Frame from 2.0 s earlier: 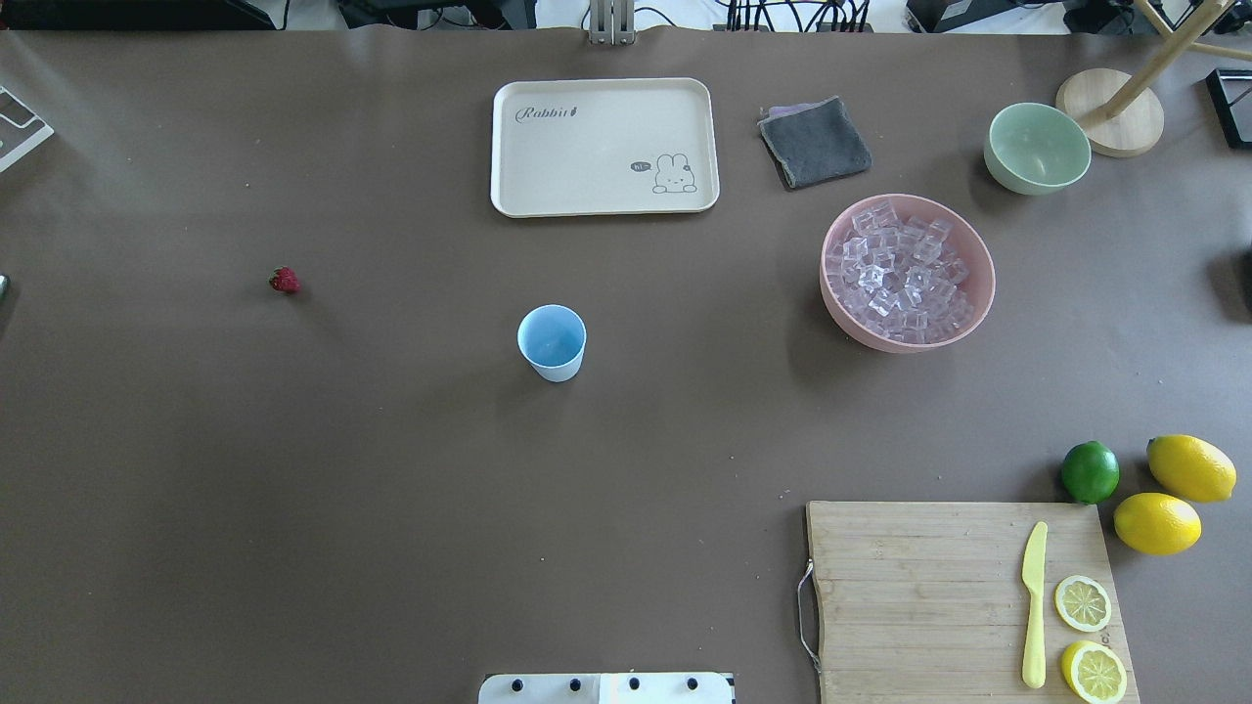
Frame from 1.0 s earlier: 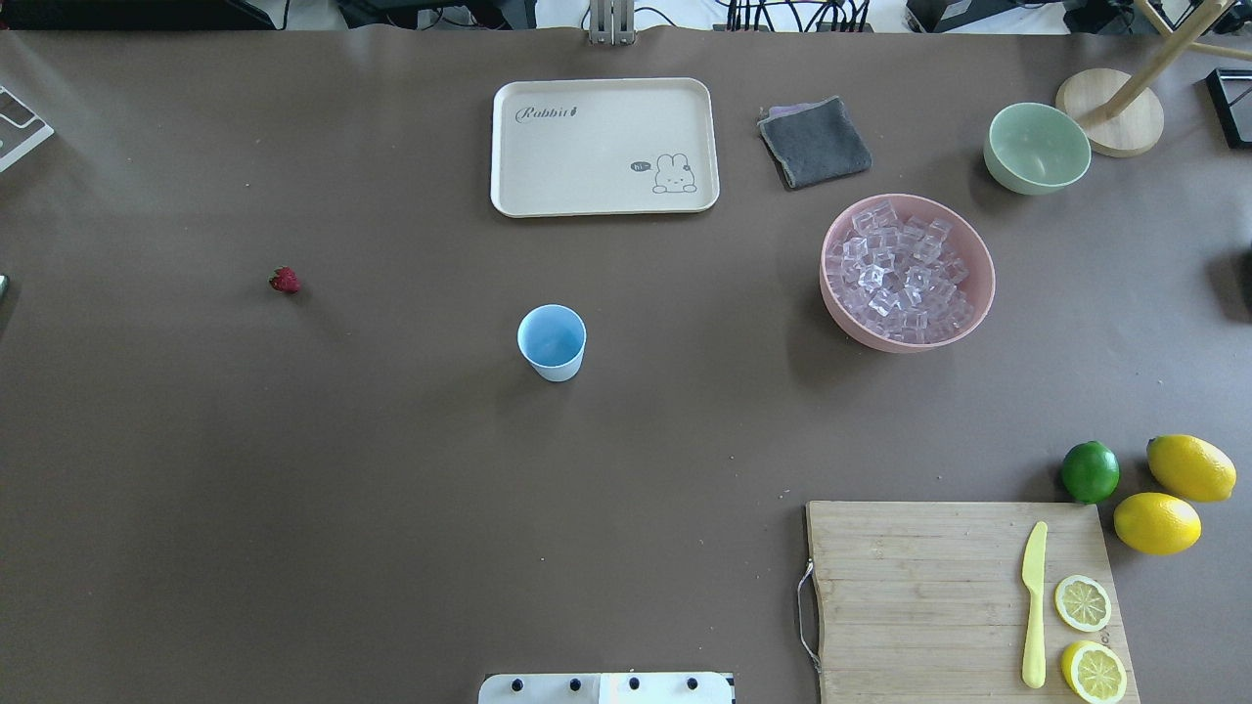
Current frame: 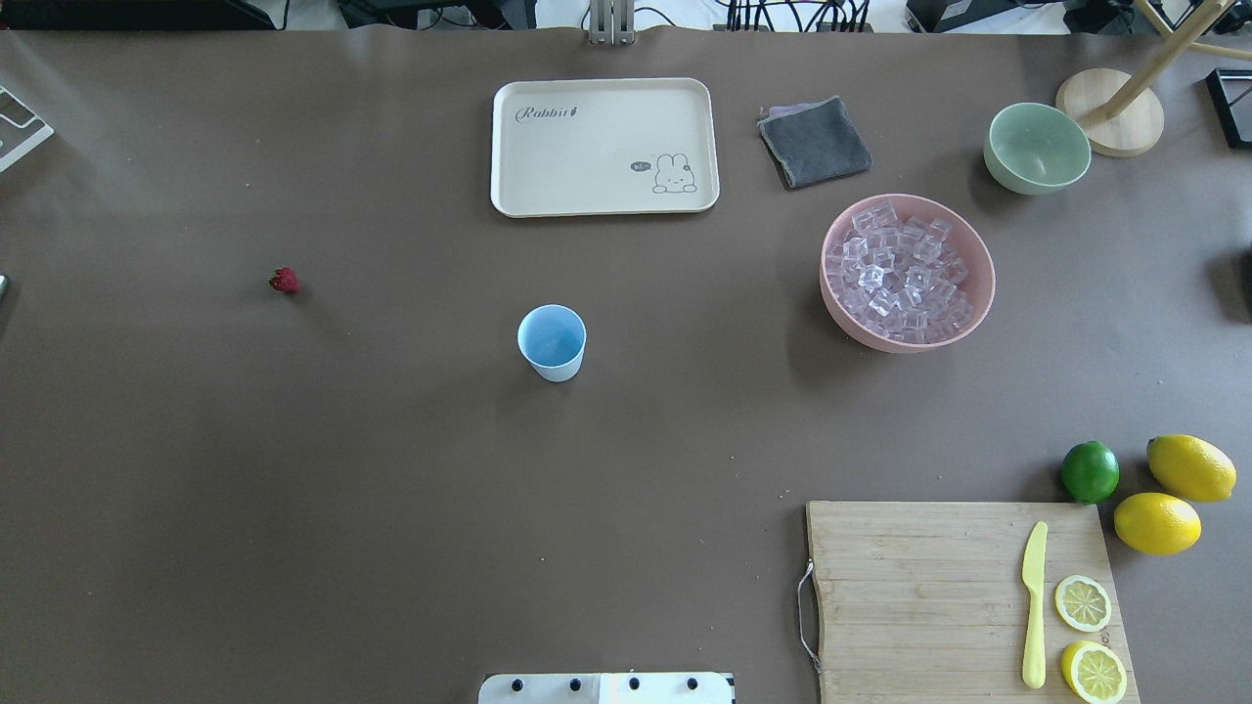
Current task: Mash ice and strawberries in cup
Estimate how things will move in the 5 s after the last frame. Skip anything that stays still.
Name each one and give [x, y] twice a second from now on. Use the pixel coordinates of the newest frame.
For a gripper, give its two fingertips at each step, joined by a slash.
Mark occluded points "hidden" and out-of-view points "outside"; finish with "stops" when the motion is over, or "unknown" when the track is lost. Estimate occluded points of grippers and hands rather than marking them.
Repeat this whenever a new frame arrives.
clear ice cube: [890, 299] [890, 299] [890, 299] [890, 299] [890, 299] [890, 299] [890, 299] [890, 298] [889, 275] [779, 232] [634, 255]
robot's right gripper: outside [1151, 146]/[1223, 132] [965, 196]/[1038, 182] [869, 271]/[934, 256] [865, 298]/[923, 283] [868, 298]/[917, 285] [872, 297]/[909, 287] [875, 296]/[906, 287] [872, 274]/[903, 266] [773, 220]/[809, 216] [601, 241]/[640, 244]

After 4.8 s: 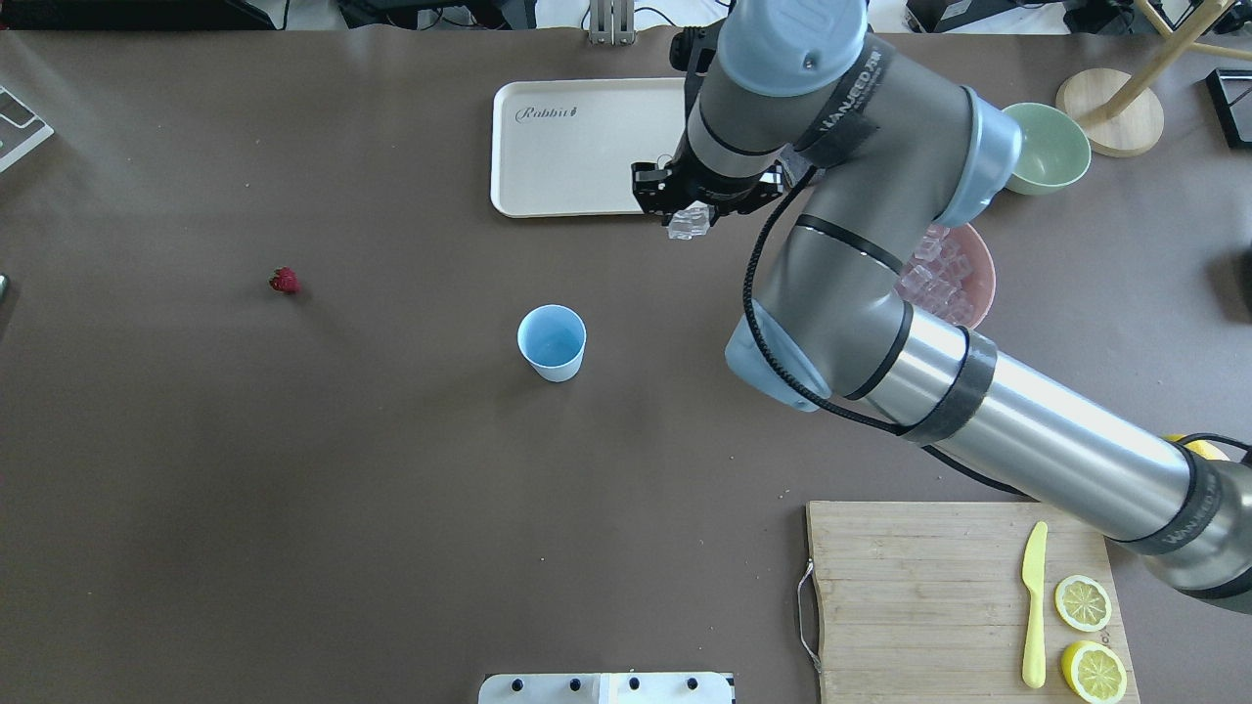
clear ice cube: [687, 223] [585, 288] [566, 326] [552, 355] stops
robot's right gripper: [672, 217]/[710, 217] [565, 276]/[604, 279] [538, 304]/[575, 307] [527, 301]/[569, 304] [536, 227]/[620, 233] [779, 165]/[861, 158] [890, 210]/[960, 196] [885, 238]/[953, 225] [881, 253]/[947, 239] [879, 258]/[943, 244] [883, 256]/[927, 247]

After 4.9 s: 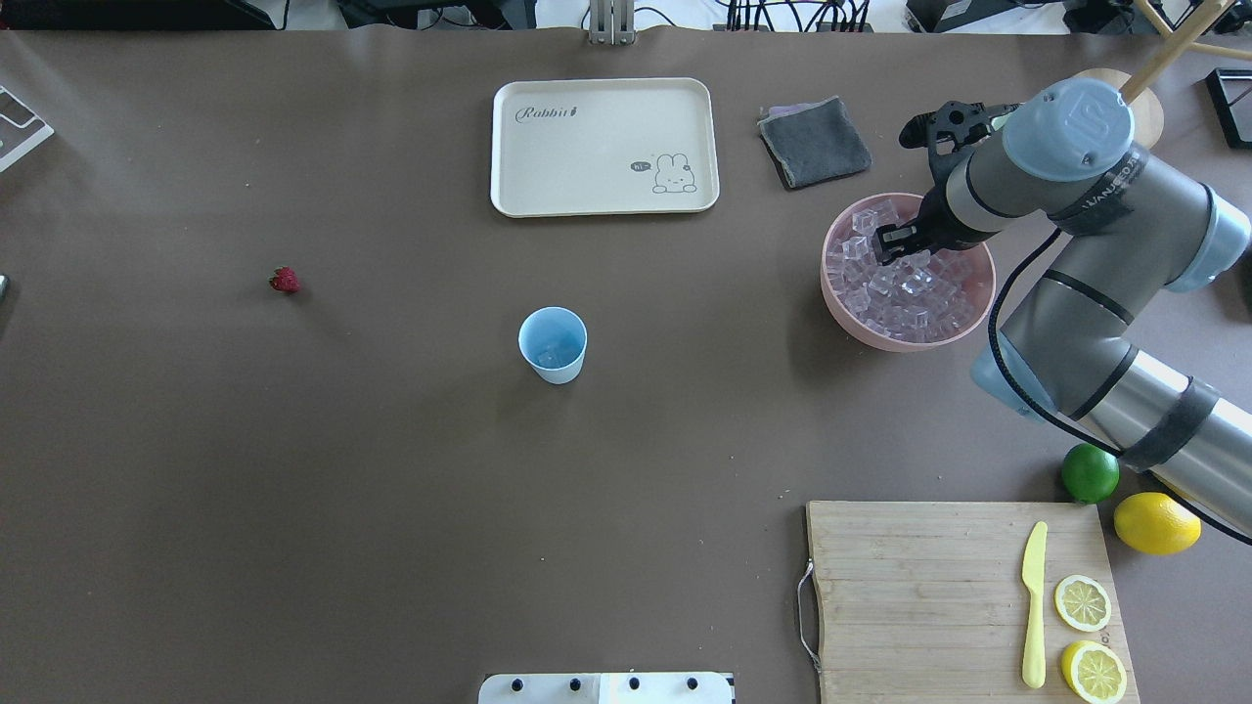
clear ice cube: [902, 260] [902, 258] [897, 248] [825, 216] [636, 234] [552, 271] [543, 307] [549, 322] [548, 342] stops
robot's left gripper: outside outside outside outside outside outside outside outside outside outside [28, 124]/[105, 135]
robot's right gripper: [880, 257]/[933, 245] [887, 254]/[920, 247] [883, 250]/[916, 242] [814, 208]/[850, 204] [607, 215]/[648, 218] [514, 262]/[553, 265] [516, 293]/[554, 295] [523, 306]/[560, 307] [538, 316]/[575, 317] [531, 326]/[575, 328] [566, 231]/[648, 238]

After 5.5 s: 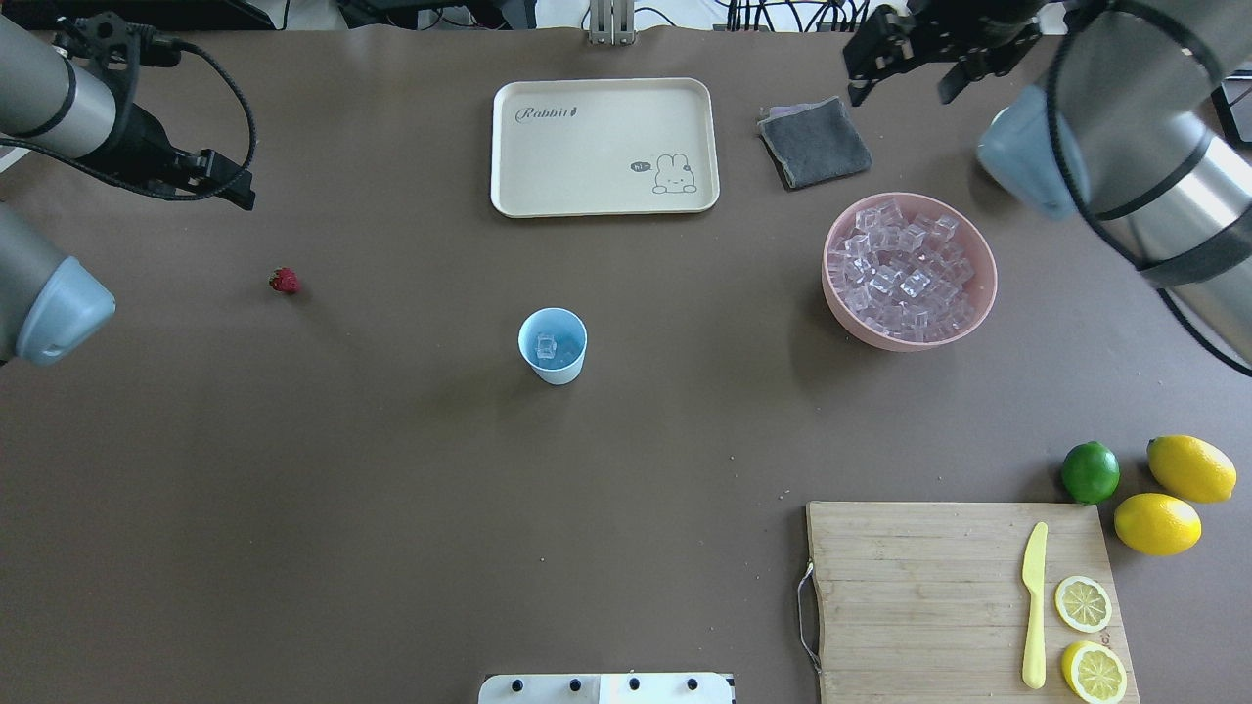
red strawberry: [284, 282] [284, 282] [284, 282] [284, 282] [287, 282] [295, 279] [332, 261] [432, 261] [530, 302] [563, 327] [565, 336]
robot's left gripper: [175, 193]/[248, 203] [218, 231]/[285, 242] [249, 240]/[312, 251] [260, 262]/[323, 271] [266, 280]/[325, 286] [294, 283]/[319, 286] [323, 261]/[347, 263] [428, 261]/[453, 261] [535, 311]/[562, 309] [551, 336]/[579, 334] [544, 337]/[575, 335]
robot's right gripper: [856, 99]/[939, 96] [1220, 110]/outside outside outside outside outside outside outside outside outside outside

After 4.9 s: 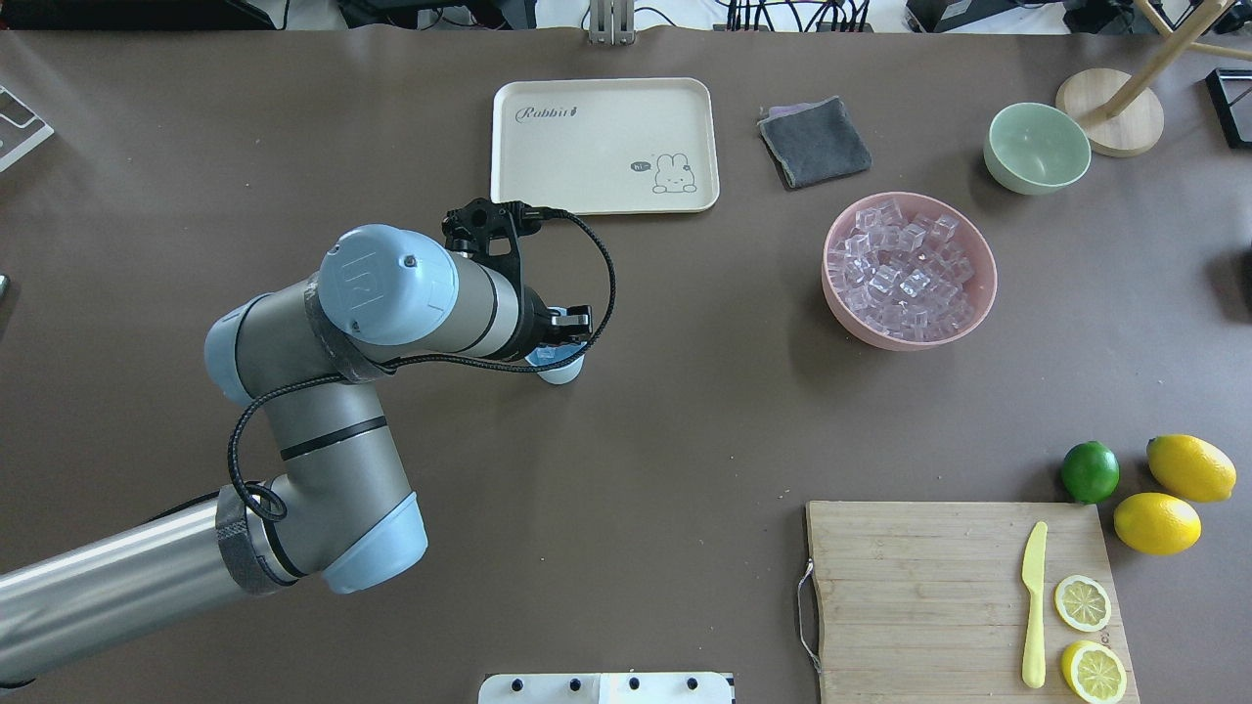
robot's left gripper: [547, 338]/[576, 336] [497, 315]/[568, 308] [255, 261]/[329, 259] outside/[47, 263] outside outside outside outside outside outside/[5, 330] [56, 224]/[75, 226]

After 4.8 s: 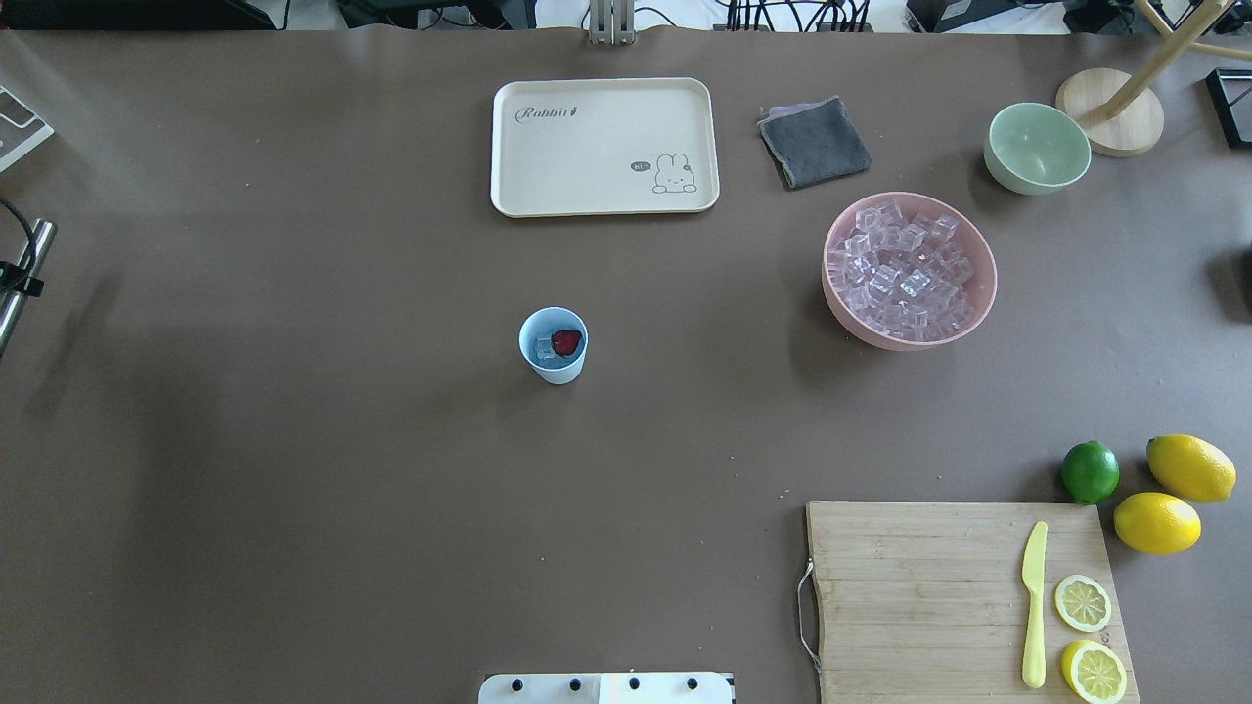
steel muddler with black tip: [14, 305] [84, 158] [227, 115] [344, 65] [403, 56] [434, 58] [451, 80] [468, 98] [483, 98] [506, 114] [536, 158]
robot's left gripper: [20, 284]/[38, 288] [84, 138]/[105, 139] [220, 100]/[243, 101] [330, 29]/[355, 32] [397, 1]/[423, 5] [423, 22]/[448, 26] [445, 57]/[470, 60] [461, 79]/[487, 82] [475, 76]/[501, 80] [502, 92]/[528, 96] [531, 146]/[556, 150]

